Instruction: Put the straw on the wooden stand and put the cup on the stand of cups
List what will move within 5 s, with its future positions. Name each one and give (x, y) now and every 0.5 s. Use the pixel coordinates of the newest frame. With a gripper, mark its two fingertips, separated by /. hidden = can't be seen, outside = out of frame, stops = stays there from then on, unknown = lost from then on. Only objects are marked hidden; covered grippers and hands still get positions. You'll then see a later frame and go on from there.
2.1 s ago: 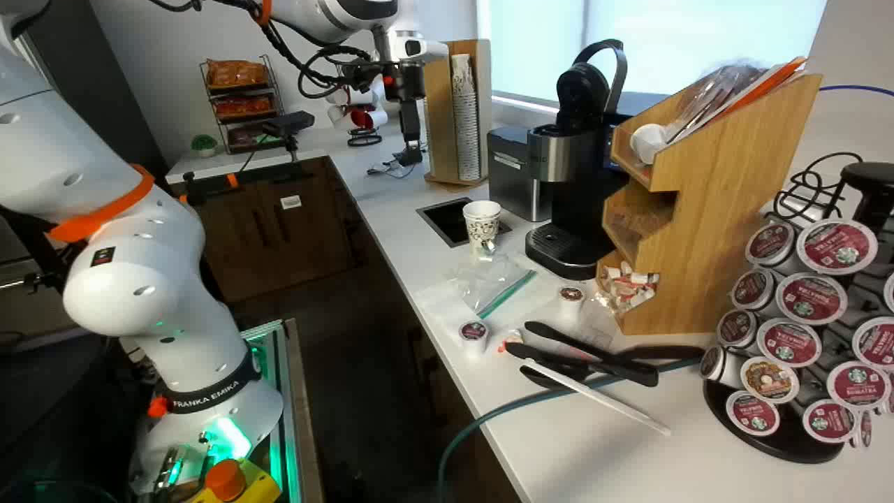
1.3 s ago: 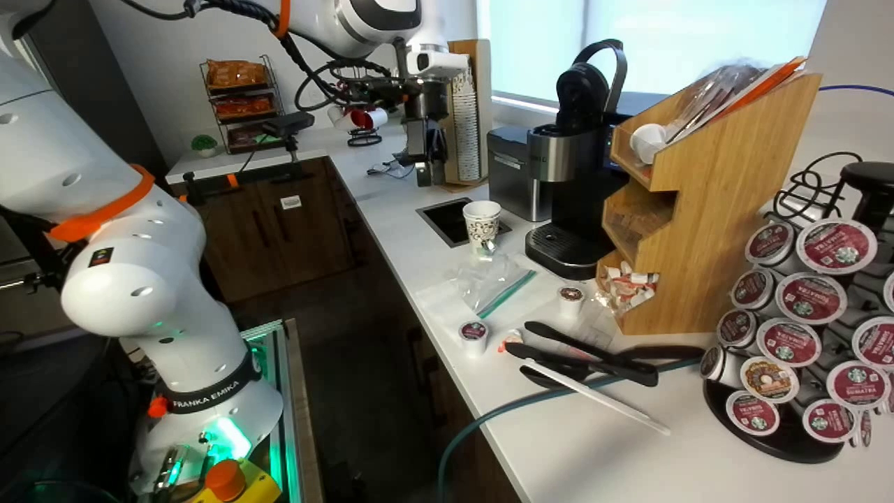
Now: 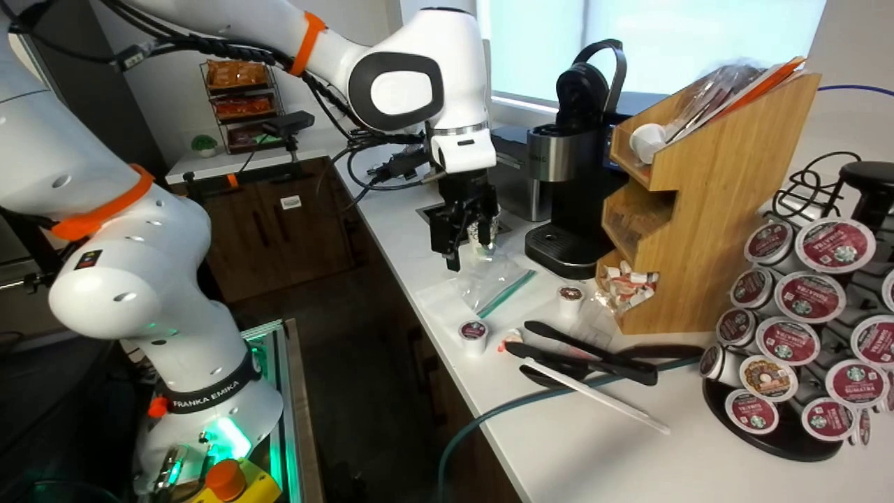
white wrapped straw: (598, 397) (598, 397) (598, 397) (598, 397) (598, 397) (598, 397) (598, 397) (598, 397) (598, 398) (605, 394) (620, 380)
gripper: (456, 269)/(483, 245) (461, 272)/(490, 247) (474, 360)/(510, 327) (488, 391)/(523, 354) (504, 386)/(522, 342) (507, 380)/(524, 336) (515, 380)/(534, 338) (542, 380)/(560, 339) (545, 381)/(556, 356) (549, 376)/(552, 370) (559, 370)/(559, 369)

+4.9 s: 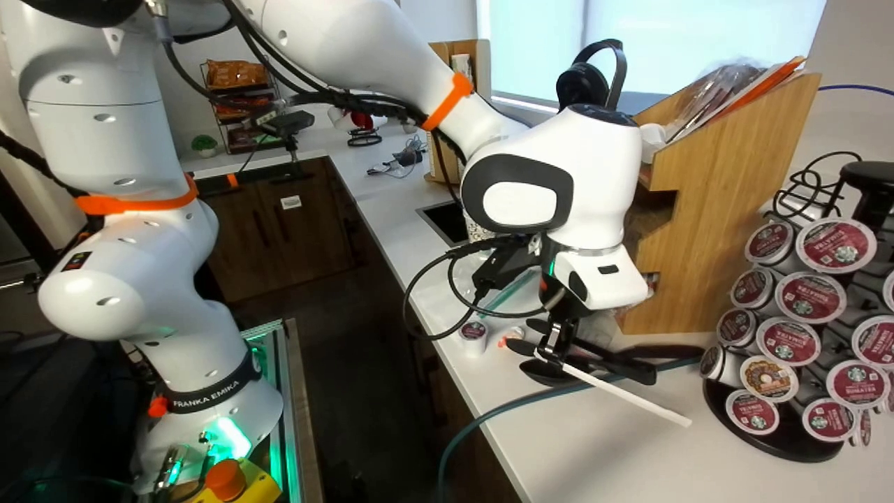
white wrapped straw: (613, 387) (634, 310) (624, 205) (633, 167) (629, 54) (673, 48) (705, 47) (714, 71) (710, 96) stops
gripper: (554, 372)/(555, 371) (567, 319)/(567, 318) (567, 237)/(567, 236) (573, 215)/(574, 214) (599, 102)/(598, 101) (654, 70)/(653, 70) (685, 85)/(684, 85) (711, 92)/(706, 93) (725, 94)/(697, 97) (698, 75)/(668, 77) (648, 101)/(632, 88)

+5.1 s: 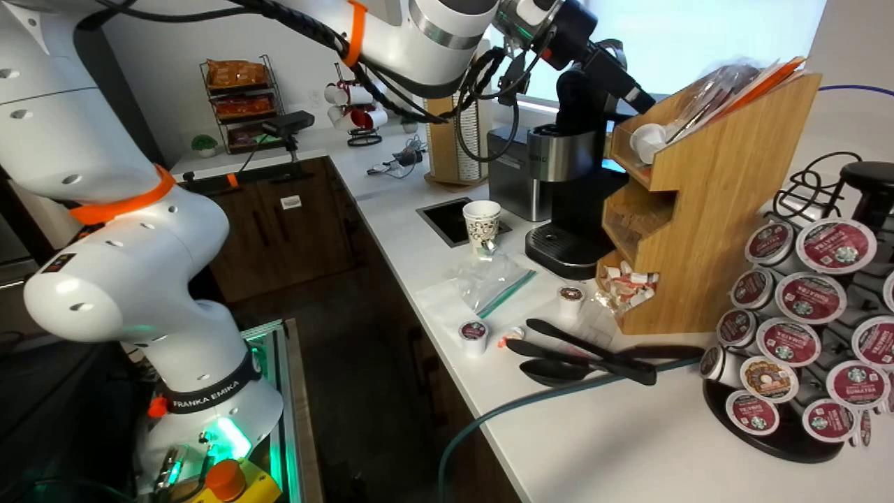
white coffee pod cup: (648, 142) (648, 142) (648, 142) (648, 142) (648, 142) (649, 142) (653, 141) (658, 114) (690, 80) (724, 81) (695, 116)
gripper: (650, 107)/(636, 94) (636, 117)/(637, 106) (652, 122)/(657, 109) (656, 114)/(660, 101) (652, 115)/(654, 107) (651, 126)/(652, 122) (650, 126)/(650, 125) (653, 96)/(653, 96) (681, 40)/(681, 39) (723, 55)/(723, 54) (672, 83)/(672, 82)

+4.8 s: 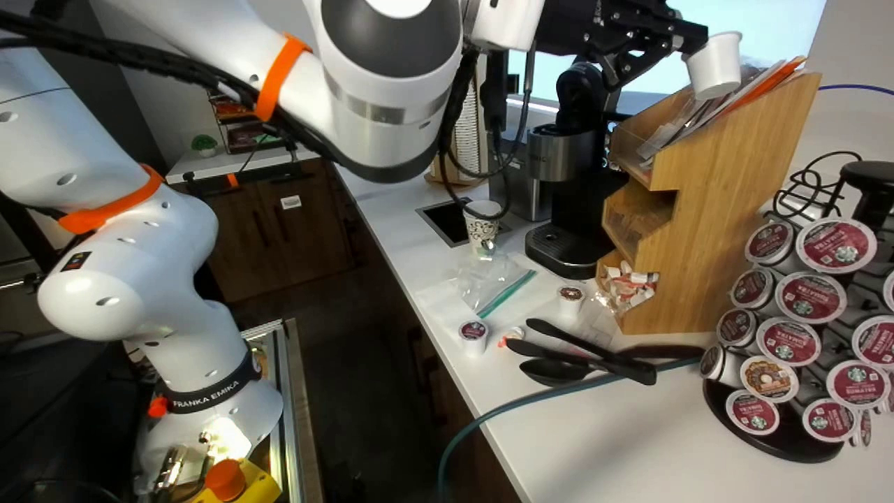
white coffee pod cup: (714, 66) (668, 193) (665, 212) (681, 208) (711, 196) (758, 192) (785, 179) hidden hidden hidden hidden
gripper: (697, 44)/(697, 43) (650, 173)/(650, 171) (653, 196)/(653, 195) (658, 193)/(657, 192) (694, 165)/(694, 164) (736, 171)/(735, 170) (759, 160)/(758, 159) (758, 156)/(756, 155) (757, 158)/(756, 157) (749, 170)/(747, 169) (752, 167)/(750, 167)

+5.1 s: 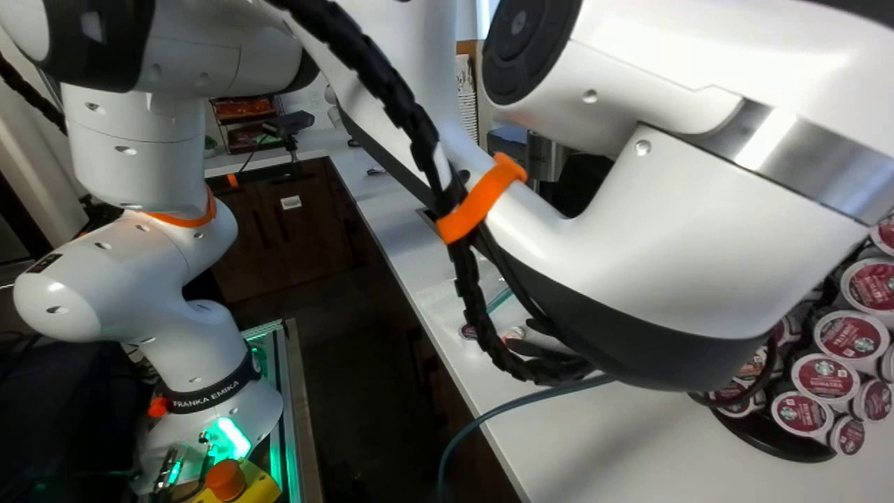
gripper: (742, 161)/(741, 160) (734, 142)/(733, 142) (771, 153)/(769, 152) (759, 146)/(758, 145) (751, 125)/(749, 124) (749, 127)/(748, 126) (755, 102)/(754, 101) (757, 112)/(755, 111) (774, 125)/(773, 124) (789, 133)/(788, 132) (797, 138)/(796, 137)

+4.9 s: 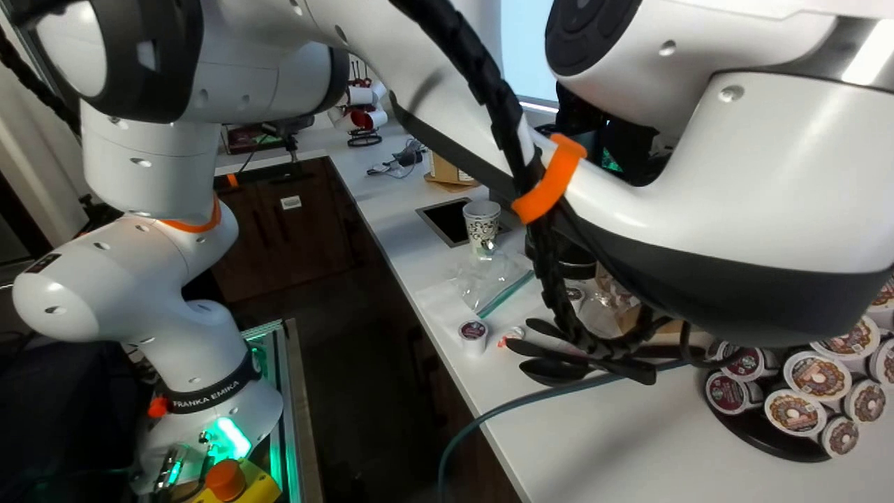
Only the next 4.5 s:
gripper: (799, 139)/(797, 138) (784, 136)/(783, 135) (767, 82)/(766, 81) (744, 95)/(742, 94) (751, 126)/(749, 125) (723, 149)/(722, 149) (735, 164)/(734, 163) (754, 160)/(753, 159) (775, 158)/(774, 158) (784, 177)/(768, 167)

